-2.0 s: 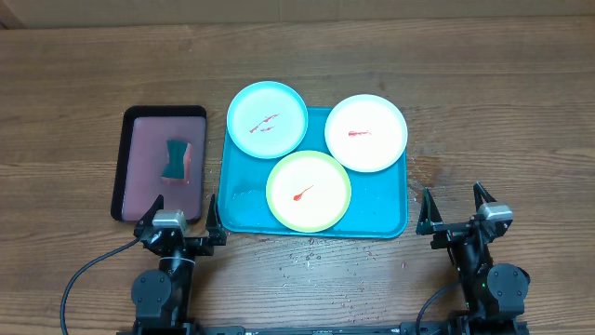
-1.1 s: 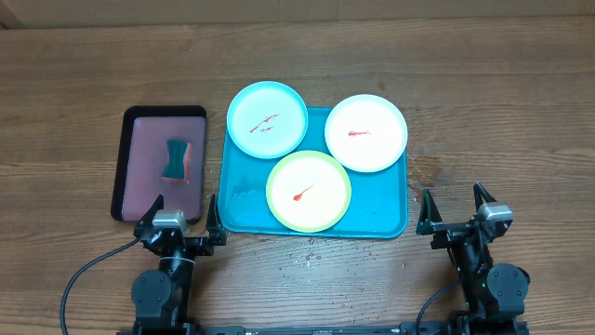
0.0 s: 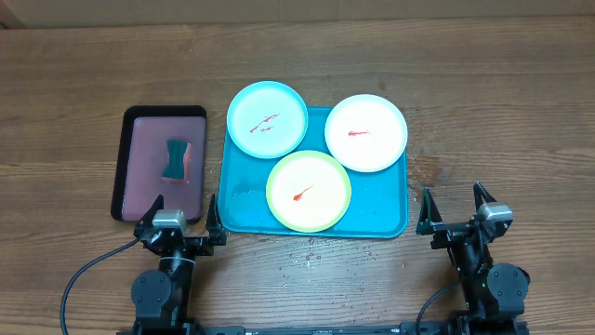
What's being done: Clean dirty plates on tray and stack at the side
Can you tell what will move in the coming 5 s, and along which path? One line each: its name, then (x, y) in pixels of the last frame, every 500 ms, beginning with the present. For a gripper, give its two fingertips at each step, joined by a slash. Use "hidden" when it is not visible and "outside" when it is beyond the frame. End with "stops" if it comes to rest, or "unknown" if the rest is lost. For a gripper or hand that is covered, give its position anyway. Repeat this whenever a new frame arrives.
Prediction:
green and pink sponge: (177, 161) (177, 161) (177, 161) (177, 161) (177, 161) (177, 161) (177, 160) (176, 154) (175, 148) (177, 141) (168, 137)
robot's left gripper: (164, 197)/(213, 196) (165, 198)/(213, 197) (160, 200)/(209, 195) (152, 177)/(204, 171) (150, 170)/(200, 161) (135, 153)/(175, 145) (167, 162)/(184, 159) (173, 161)/(174, 161) (171, 150)/(171, 150) (172, 142)/(173, 142) (158, 138)/(159, 138)
robot's right gripper: (426, 190)/(476, 185) (427, 188)/(475, 184) (426, 183)/(473, 179) (413, 157)/(457, 160) (371, 157)/(410, 154) (342, 180)/(382, 171) stops

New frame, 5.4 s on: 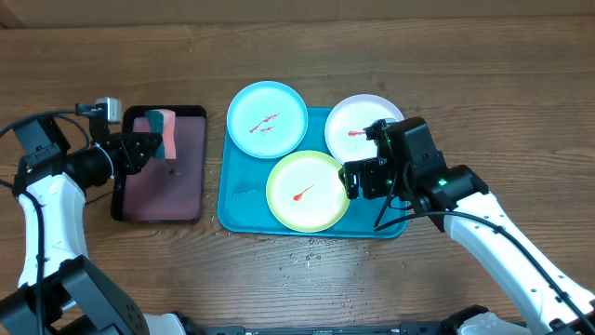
green and pink sponge: (162, 134) (168, 147) (182, 164) (192, 168) (208, 158) (254, 153) (298, 176) (295, 189) (299, 182) (294, 186) (254, 177)
robot's left gripper: (160, 137)/(160, 137) (164, 147)/(164, 147) (182, 167)/(182, 167) (201, 169)/(201, 169) (199, 163)/(199, 163) (257, 151)/(257, 151) (305, 180)/(305, 180) (298, 192)/(298, 192) (294, 174)/(294, 175) (295, 187)/(296, 187) (272, 160)/(273, 160)
robot's right gripper: (342, 177)/(383, 167) (341, 180)/(381, 170) (338, 184)/(378, 175) (338, 184)/(378, 175) (339, 186)/(378, 177) (341, 194)/(370, 188) (342, 204)/(361, 201) stops

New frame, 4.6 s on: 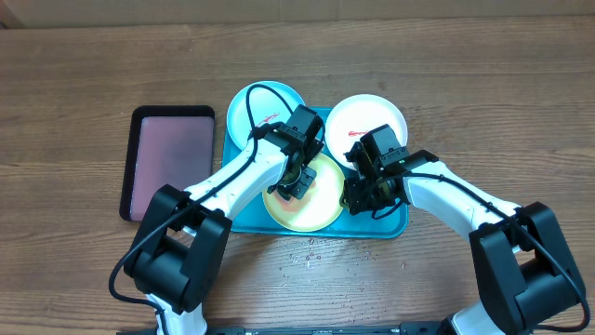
green and pink sponge: (292, 187) (245, 175) (198, 163) (180, 160) (183, 164) (184, 167) stops
yellow-green plate: (304, 191) (305, 190) (306, 190) (319, 177) (317, 164) (297, 155) (297, 152) (297, 152) (308, 140) (319, 128) (366, 111)
robot's left gripper: (289, 184)/(289, 184) (258, 152)/(258, 152) (179, 149)/(179, 149) (181, 157)/(181, 157) (167, 158)/(195, 156) (171, 155)/(200, 153) (189, 151)/(189, 151) (173, 168)/(202, 166) (188, 169)/(189, 169) (165, 165)/(201, 161) (170, 165)/(209, 160)
robot's right gripper: (344, 205)/(354, 203) (342, 203)/(355, 201) (347, 198)/(347, 198) (367, 174)/(367, 174) (359, 158)/(359, 158) (347, 151)/(347, 151) (347, 149)/(347, 149) (347, 148)/(347, 148) (347, 148)/(347, 148) (348, 144)/(348, 144) (424, 128)/(424, 128)

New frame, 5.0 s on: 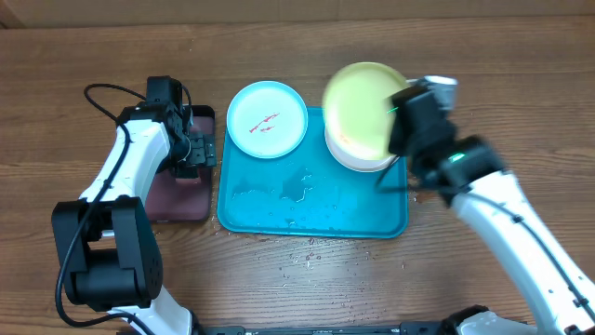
yellow-green plate: (366, 111) (467, 128) (453, 150) stops
light blue plate: (267, 119) (267, 119) (267, 119) (267, 119) (267, 119) (267, 119) (266, 130) (270, 151) (280, 165) stops
robot's left gripper: (170, 165)/(209, 160) (172, 165)/(211, 160) (171, 166)/(211, 160) (171, 166)/(211, 160) (171, 166)/(211, 161) (171, 166)/(211, 161) (171, 166)/(211, 161) (171, 166)/(211, 161) (172, 161)/(209, 156) (193, 165)/(194, 165) (177, 163)/(199, 161)
robot's right gripper: (424, 128)/(424, 128) (499, 160)/(499, 160) (481, 167)/(491, 178) (429, 127)/(450, 139) (329, 103)/(355, 95) (299, 125)/(320, 118) (299, 131)/(309, 129) (317, 155)/(319, 155) (321, 164)/(323, 164) stops

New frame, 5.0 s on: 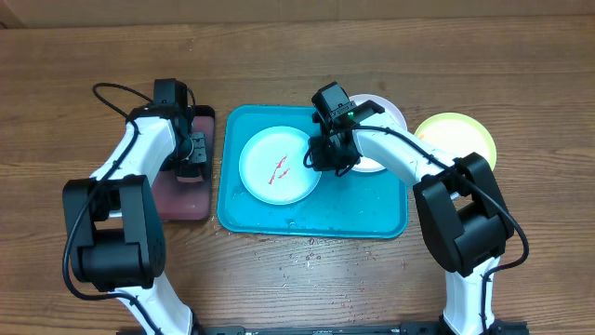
green and pink sponge: (190, 166) (188, 166) (186, 159) (177, 149) (172, 149) (180, 148) (180, 148) (188, 147) (227, 143) (267, 160) (281, 172)
robot's left gripper: (177, 163)/(199, 161) (188, 162)/(188, 162) (183, 148)/(183, 148) (170, 154)/(171, 154) (178, 152)/(178, 152) (181, 150)/(181, 150) (181, 150)/(181, 150) (177, 152)/(177, 152) (208, 150)/(208, 150) (280, 163)/(280, 163) (264, 172)/(265, 172)

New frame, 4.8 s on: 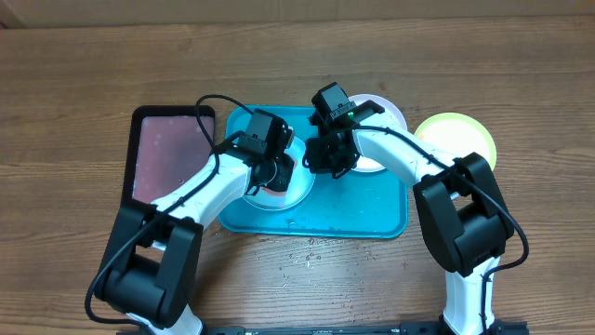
green and pink sponge: (278, 176) (285, 167) (281, 166) (265, 168) (263, 168) (269, 175) (260, 169) (219, 152) (188, 158) (184, 163) (186, 166)
light blue plate: (275, 170) (275, 170) (274, 171) (273, 171) (273, 171) (274, 171) (274, 171) (273, 171) (275, 173) (280, 158) (283, 140)
robot's left gripper: (278, 174)/(278, 174) (261, 156)/(262, 156) (288, 169)/(288, 169) (248, 169)/(248, 169) (270, 162)/(270, 162) (281, 175)/(281, 175) (246, 172)/(246, 172) (214, 146)/(215, 146) (181, 153)/(181, 153) (186, 160)/(187, 160) (170, 173)/(200, 170)
robot's right gripper: (316, 170)/(317, 170) (315, 170)/(317, 170) (315, 170)/(317, 170) (316, 170)/(317, 170) (316, 170)/(317, 170) (316, 171)/(317, 170) (316, 171)/(317, 171) (311, 172)/(317, 171) (316, 170)/(316, 170) (329, 137)/(329, 137) (326, 134)/(326, 134)

